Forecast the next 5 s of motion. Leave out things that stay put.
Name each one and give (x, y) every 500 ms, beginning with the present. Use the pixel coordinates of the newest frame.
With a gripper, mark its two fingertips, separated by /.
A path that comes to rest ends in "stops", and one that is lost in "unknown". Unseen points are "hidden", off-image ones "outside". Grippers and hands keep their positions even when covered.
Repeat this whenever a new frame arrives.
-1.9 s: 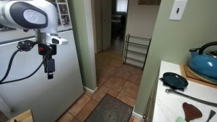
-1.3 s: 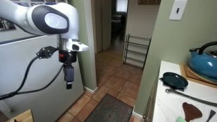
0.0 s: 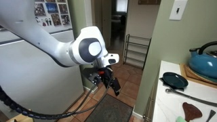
wooden cutlery drawer: (152, 103) (152, 103) (152, 103) (152, 103) (152, 103) (152, 103) (152, 103) (152, 103) (151, 103) (149, 103) (144, 102)
gripper: (118, 94)/(108, 88) (122, 96)/(112, 91) (136, 107)/(123, 102) (144, 113)/(131, 107) (146, 111)/(134, 106) (148, 113)/(136, 108) (147, 113)/(134, 108) (145, 112)/(132, 106) (142, 110)/(129, 105) (138, 109)/(126, 103) (127, 103)/(116, 99)

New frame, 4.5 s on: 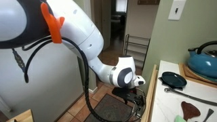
wooden cutlery drawer: (150, 103) (144, 102) (139, 101) (137, 100) (136, 100) (136, 100) (136, 100) (136, 100) (136, 100) (134, 99) (131, 99)
gripper: (138, 109)/(127, 103) (128, 103)/(117, 99) (118, 99)/(109, 95) (116, 97)/(106, 94) (115, 97)/(107, 94) (120, 88)/(111, 86) (119, 83)/(109, 82) (123, 83)/(112, 82) (120, 95)/(108, 90) (116, 94)/(104, 88) (110, 92)/(98, 86)

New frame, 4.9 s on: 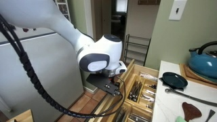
green-handled dough scraper: (178, 121) (178, 121) (178, 121) (178, 121) (178, 121) (178, 121) (178, 121) (178, 121) (184, 119) (189, 117) (175, 110)
gripper: (112, 93)/(100, 87) (106, 91)/(94, 85) (111, 89)/(98, 85) (136, 83)/(121, 81) (172, 89)/(151, 87) (186, 112)/(163, 105) outside/(168, 115) outside/(173, 121) outside outside/(189, 121) (180, 97)/(175, 96)

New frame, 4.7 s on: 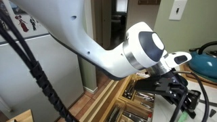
green-handled dough scraper: (191, 117) (166, 107) (142, 96) (132, 96) (135, 106) (137, 109) (136, 109) (136, 109) (136, 109) (136, 109) (135, 107)
gripper: (193, 115)/(188, 113) (169, 92)/(165, 91) (143, 87)/(141, 85) (134, 90)/(133, 87) (139, 102)/(138, 99) (142, 107)/(142, 104) (141, 105)/(141, 100) (143, 107)/(142, 100) (144, 106)/(142, 97) (141, 106)/(140, 100) (141, 97)/(141, 95)

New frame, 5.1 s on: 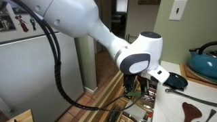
wooden cutlery drawer: (128, 98) (128, 98) (128, 98) (128, 98) (128, 98) (128, 98) (128, 98) (128, 98) (128, 98) (129, 98) (132, 99)
green-handled dough scraper: (135, 106) (137, 108) (137, 110) (136, 111) (136, 111) (136, 111) (136, 110) (136, 110) (136, 110) (137, 111) (141, 113)
gripper: (143, 94)/(142, 93) (148, 103)/(148, 101) (146, 106)/(146, 104) (144, 111)/(145, 109) (141, 113)/(142, 108) (136, 98)/(134, 88) (126, 90)/(119, 81) (120, 86)/(110, 80) (117, 84)/(105, 82) (120, 88)/(107, 87) (125, 88)/(112, 88)

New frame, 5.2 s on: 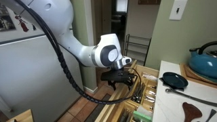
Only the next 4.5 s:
gripper: (129, 90)/(116, 90) (134, 92)/(120, 91) (134, 92)/(121, 90) (142, 89)/(129, 85) (148, 106)/(138, 97) (144, 113)/(140, 104) (145, 111)/(144, 109) (145, 110)/(145, 110) (144, 115)/(144, 115) (145, 115)/(145, 115)

